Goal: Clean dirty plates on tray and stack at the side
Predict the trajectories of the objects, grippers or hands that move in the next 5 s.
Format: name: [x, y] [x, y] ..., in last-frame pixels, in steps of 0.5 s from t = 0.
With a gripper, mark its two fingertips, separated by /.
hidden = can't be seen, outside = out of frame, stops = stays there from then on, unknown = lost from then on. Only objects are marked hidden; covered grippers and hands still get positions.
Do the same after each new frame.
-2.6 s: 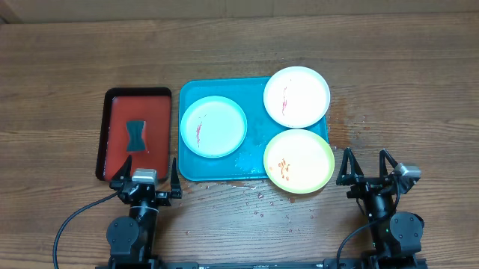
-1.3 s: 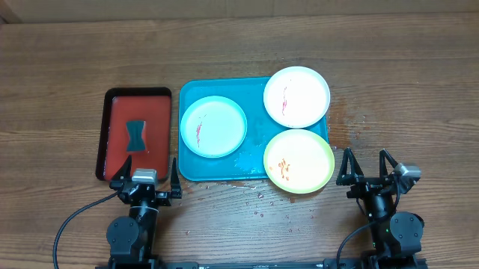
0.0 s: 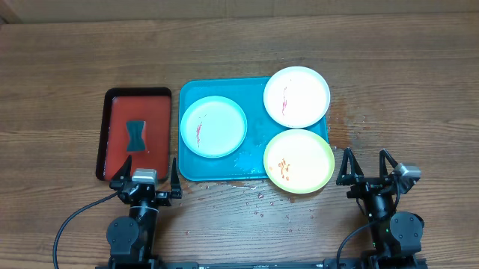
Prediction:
robot's left gripper: [133, 157]/[174, 159] [133, 157]/[174, 159] [135, 156]/[175, 159] [133, 155]/[176, 160] [132, 131]/[177, 140] [141, 126]/[182, 127] [161, 114]/[196, 111] [141, 104]/[179, 101] [116, 101]/[156, 94] [124, 110]/[159, 104] [132, 130]/[156, 127]
robot's right gripper: [346, 150]/[382, 151] [346, 150]/[382, 151] [346, 150]/[382, 151] [345, 149]/[382, 149] [346, 135]/[387, 130] [323, 91]/[362, 95] [304, 77]/[334, 83] [234, 116]/[259, 116] [244, 129]/[259, 128] [251, 128]/[251, 128] [251, 128]/[251, 128]

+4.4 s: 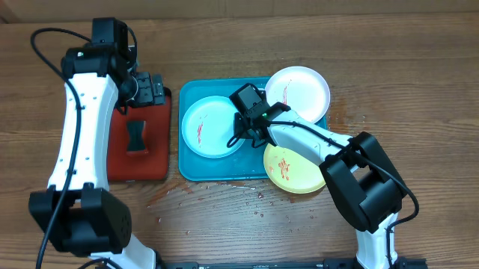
green and orange sponge: [135, 136] [135, 136] [135, 136] [135, 136] [136, 137] [152, 129] [189, 109] [195, 117] [204, 136] [213, 128] [211, 121]
robot's left gripper: [120, 106]/[158, 99] [133, 126]/[159, 123] [128, 135]/[146, 132] [134, 134]/[134, 134] [137, 140]/[139, 140] [143, 120]/[143, 120] [189, 106]/[189, 106] [195, 121]/[195, 121] [203, 140]/[203, 140] [218, 122]/[218, 123] [202, 130]/[202, 130]

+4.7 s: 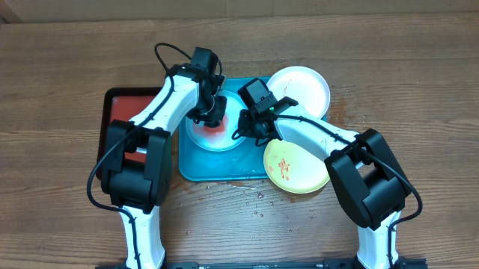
light blue plate: [218, 121] [217, 126] [216, 130] [216, 134] [216, 134] [216, 129] [218, 115] [219, 101] [219, 104] [216, 120] [214, 136]
green and orange sponge: [214, 117] [209, 124] [204, 131] [199, 138] [188, 114] [176, 102] [165, 106] [153, 110] [153, 105] [160, 93] [168, 82]
robot's left gripper: [211, 118]/[211, 118] [208, 139]/[208, 139] [216, 119]/[216, 119] [198, 143]/[198, 143] [215, 124]/[215, 124] [145, 84]/[145, 84] [141, 98]/[142, 97] [147, 113]/[148, 113] [147, 111]/[148, 111] [145, 86]/[145, 86] [166, 76]/[167, 76]
robot's right gripper: [253, 132]/[254, 132] [252, 140]/[254, 140] [252, 140]/[253, 141] [252, 140]/[253, 141] [252, 140]/[253, 141] [254, 141]/[254, 141] [259, 124]/[259, 124] [251, 113]/[251, 113] [250, 101]/[250, 101] [253, 122]/[253, 122] [248, 143]/[256, 144]

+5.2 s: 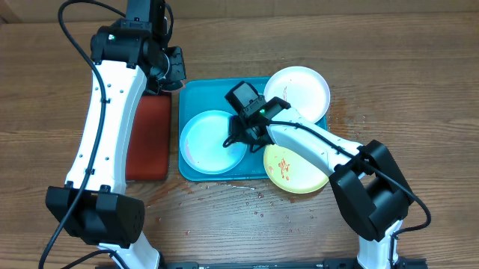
light blue plate: [213, 142] [213, 136] [213, 131] [213, 128] [213, 127] [213, 127] [214, 128] [218, 134] [229, 96] [237, 71] [239, 69]
green and orange sponge: [171, 78] [176, 86] [181, 95] [188, 104] [196, 114] [204, 116] [201, 105] [163, 87] [159, 85] stops
robot's left gripper: [169, 75]/[170, 75] [170, 77]/[170, 77] [174, 85]/[174, 85] [198, 117]/[198, 117] [196, 120]/[196, 120] [208, 132]/[208, 132] [192, 111]/[192, 111] [159, 87]/[159, 87] stops
robot's right gripper: [237, 137]/[258, 137] [231, 131]/[251, 123] [250, 133]/[250, 133] [251, 135]/[251, 135] [251, 136]/[251, 136] [251, 136]/[251, 136] [251, 136]/[251, 136] [256, 138]/[256, 138] [267, 99]/[267, 99] [273, 89]/[273, 89] [275, 88]/[275, 88]

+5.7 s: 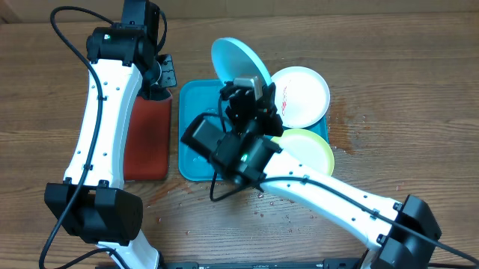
light blue plate: [242, 67] [277, 81] [348, 75] [379, 111] [373, 117] stops
yellow plate: [299, 161] [299, 161] [299, 161] [299, 161] [299, 161] [299, 161] [299, 161] [299, 161] [297, 163] [283, 161] [252, 145]
robot's right gripper: [273, 90]/[273, 90] [279, 110]/[279, 110] [387, 99]/[387, 99] [405, 138]/[405, 139] [391, 141]/[397, 149] [398, 121]/[407, 131] [359, 139]/[374, 147] [326, 162]/[342, 166] [329, 174]/[335, 176] [325, 176]/[325, 176] [277, 141]/[277, 142]

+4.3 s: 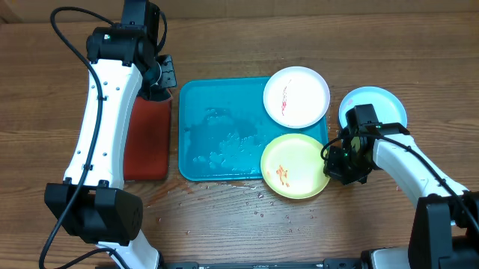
yellow plate: [296, 166] [264, 153] [233, 133] [225, 137] [217, 138] [216, 139] [216, 139] [219, 134] stops
green and orange sponge: [159, 86] [159, 86] [159, 86] [159, 85] [159, 84] [164, 87] [169, 90] [182, 96] [198, 118] [201, 130] [205, 142]
robot's left gripper: [158, 87]/[158, 87] [158, 87]/[158, 87] [158, 87]/[158, 87] [159, 85]/[159, 85] [159, 84]/[159, 84] [165, 85]/[165, 85] [169, 90]/[169, 90] [182, 97]/[183, 97] [199, 119]/[200, 119] [199, 131]/[199, 131] [200, 140]/[201, 140]
robot's right gripper: [331, 177]/[331, 177] [299, 161]/[299, 161] [263, 141]/[263, 141] [263, 148]/[263, 148] [251, 142]/[256, 142] [255, 134]/[262, 133] [252, 139]/[254, 139] [256, 143]/[256, 143] stops

